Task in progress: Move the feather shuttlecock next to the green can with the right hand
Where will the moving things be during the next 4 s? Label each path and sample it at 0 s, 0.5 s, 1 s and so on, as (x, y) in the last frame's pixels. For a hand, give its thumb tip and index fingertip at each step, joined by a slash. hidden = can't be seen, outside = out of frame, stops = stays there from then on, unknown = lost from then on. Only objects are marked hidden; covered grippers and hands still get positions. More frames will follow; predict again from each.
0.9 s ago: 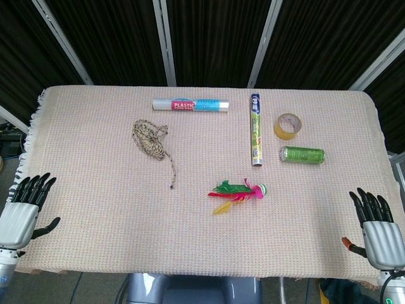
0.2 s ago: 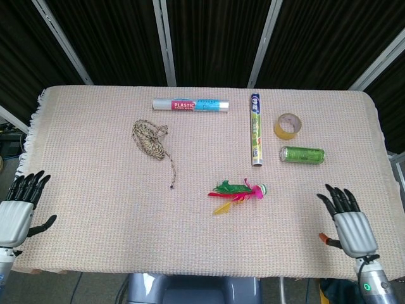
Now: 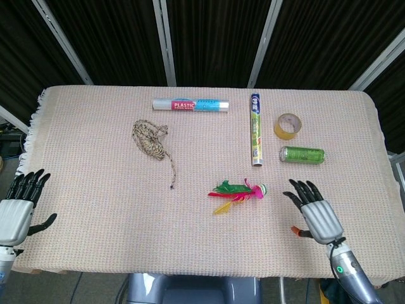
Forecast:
colorful feather shuttlecock: (240, 194) (240, 194) (240, 194) (239, 193) (257, 190) (279, 189) (284, 182) stops
left robot hand: (56, 214)/(50, 174) (53, 209)/(45, 169) (50, 206)/(42, 166) (49, 205)/(41, 165) (54, 208)/(49, 168) (59, 212)/(55, 173) (61, 215)/(57, 175) stops
right robot hand: (292, 227)/(283, 193) (264, 215)/(250, 182) (244, 211)/(231, 182) (239, 205)/(228, 187) (258, 199)/(250, 182) (280, 200)/(276, 185) (288, 198)/(288, 187) (309, 190)/(308, 174) (343, 210)/(351, 172)

